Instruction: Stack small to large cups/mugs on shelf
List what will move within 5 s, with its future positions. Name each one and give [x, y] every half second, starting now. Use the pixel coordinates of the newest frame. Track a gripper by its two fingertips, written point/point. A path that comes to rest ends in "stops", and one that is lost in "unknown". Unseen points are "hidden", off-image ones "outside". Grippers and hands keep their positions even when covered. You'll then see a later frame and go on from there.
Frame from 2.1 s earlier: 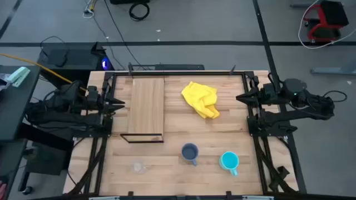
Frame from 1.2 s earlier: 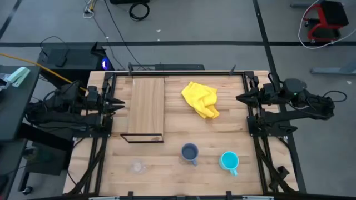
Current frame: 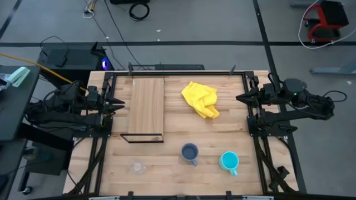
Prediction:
robot's left gripper: [125, 103]/[125, 106] [120, 97]/[119, 100] [112, 91]/[111, 94] [113, 92]/[112, 95] [119, 96]/[118, 99] [121, 98]/[120, 101] [127, 100]/[126, 103] [138, 100]/[137, 103] [139, 112]/[139, 113] [122, 125]/[122, 125] [114, 143]/[115, 143]
robot's right gripper: [235, 99]/[235, 97] [235, 99]/[235, 97] [237, 91]/[236, 90] [231, 93]/[230, 92] [223, 92]/[223, 91] [217, 87]/[217, 87] [214, 81]/[214, 81] [216, 98]/[213, 96] [216, 109]/[215, 107] [221, 114]/[221, 111] [220, 125]/[220, 122]

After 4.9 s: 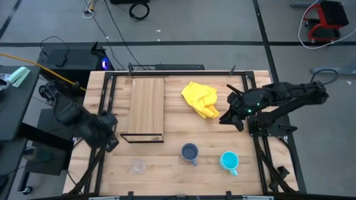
clear plastic cup: [137, 167] [137, 167] [137, 167] [137, 167] [137, 167] [140, 166] [141, 166] [143, 166] [143, 165] [148, 146] [150, 122]
robot's left gripper: [115, 139]/[116, 139] [118, 157]/[119, 158] [122, 163]/[125, 167] [125, 164]/[128, 166] [127, 163]/[130, 164] [128, 162]/[130, 163] [129, 159]/[131, 161] [132, 163]/[133, 164] [134, 165]/[134, 165] [136, 139]/[136, 139] [146, 99]/[146, 99]
robot's right gripper: [219, 124]/[220, 120] [223, 131]/[224, 127] [226, 135]/[228, 131] stops

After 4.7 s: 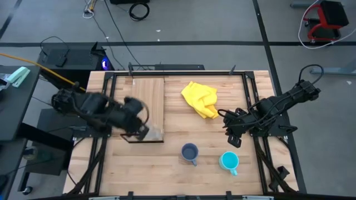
clear plastic cup: [152, 133] [149, 114] [146, 95] [145, 85] [147, 86] [149, 87] [150, 87] stops
robot's left gripper: [143, 124]/[143, 124] [144, 86]/[144, 86] [139, 76]/[139, 76] [143, 78]/[143, 78] [143, 79]/[143, 79] [143, 81]/[143, 81] [143, 81]/[143, 81] [142, 80]/[144, 81] [140, 75]/[142, 76] [130, 93]/[132, 94] [127, 111]/[129, 112]
robot's right gripper: [226, 135]/[227, 131] [227, 134]/[228, 130] [222, 126]/[223, 123] [219, 120]/[221, 117] [219, 120]/[221, 117] [219, 119]/[221, 117] [219, 119]/[221, 117] [219, 119]/[221, 117] [219, 120]/[221, 118] [232, 131]/[235, 128] [238, 152]/[240, 149]

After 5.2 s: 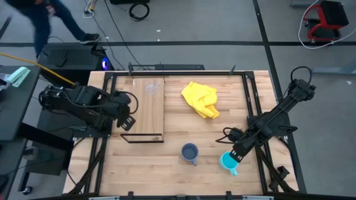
turquoise mug: [229, 162] [229, 162] [227, 165] [226, 167] [225, 167] [224, 167] [220, 139] [198, 111] [177, 100] [177, 102] [181, 107]
robot's left gripper: [128, 114]/[129, 116] [127, 115]/[129, 116] [127, 115]/[129, 116] [128, 114]/[129, 116] [128, 115]/[129, 116] [128, 114]/[129, 115] [128, 112]/[129, 113] [124, 104]/[124, 104] [120, 98]/[121, 98] [122, 94]/[122, 95] [126, 93]/[126, 93]
robot's right gripper: [237, 153]/[239, 150] [235, 154]/[237, 152] [233, 156]/[235, 153] [231, 160]/[233, 157] [230, 161]/[232, 159] [230, 159]/[230, 158] [224, 130]/[224, 130] [201, 101]/[201, 101] [178, 90]/[178, 89] [177, 96]/[177, 96] [180, 99]/[180, 99]

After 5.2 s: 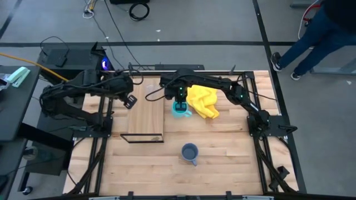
turquoise mug: [180, 110] [180, 113] [180, 113] [180, 113] [180, 113] [180, 113] [180, 113] [181, 114] [181, 115] [177, 111] [171, 105]
robot's left gripper: [127, 93]/[128, 93] [127, 93]/[128, 93] [127, 92]/[128, 93] [131, 93]/[132, 94] [154, 103]/[155, 104] [167, 103]/[168, 104] [171, 106]/[172, 107] [173, 108]/[174, 109] stops
robot's right gripper: [180, 102]/[180, 102] [180, 106]/[180, 106] [179, 107]/[179, 106] [180, 100]/[180, 98] [196, 94]/[197, 92] [220, 109]/[223, 105] [221, 118]/[225, 115] [219, 119]/[222, 116] [218, 119]/[221, 116] [218, 120]/[220, 116] [217, 115]/[220, 111]

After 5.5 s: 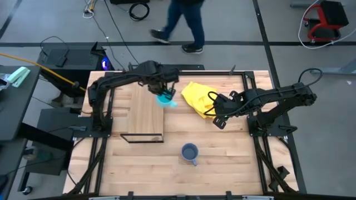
turquoise mug: [165, 99] [160, 102] [154, 105] [150, 108] stops
robot's left gripper: [158, 93]/[158, 93] [145, 95]/[145, 95] [144, 100]/[144, 100] [143, 102]/[143, 102] [141, 102]/[141, 102] [140, 102]/[142, 102] [139, 100]/[141, 100] [139, 110]/[141, 111] [140, 120]/[141, 121] [143, 122]/[144, 123] [144, 122]/[144, 123]
robot's right gripper: [217, 113]/[219, 109] [217, 113]/[219, 109] [216, 113]/[219, 109] [216, 113]/[219, 109] [216, 113]/[219, 109] [216, 113]/[219, 109] [216, 113]/[219, 109] [218, 132]/[221, 128] [204, 154]/[207, 151] [199, 156]/[202, 154] [196, 165]/[199, 163]

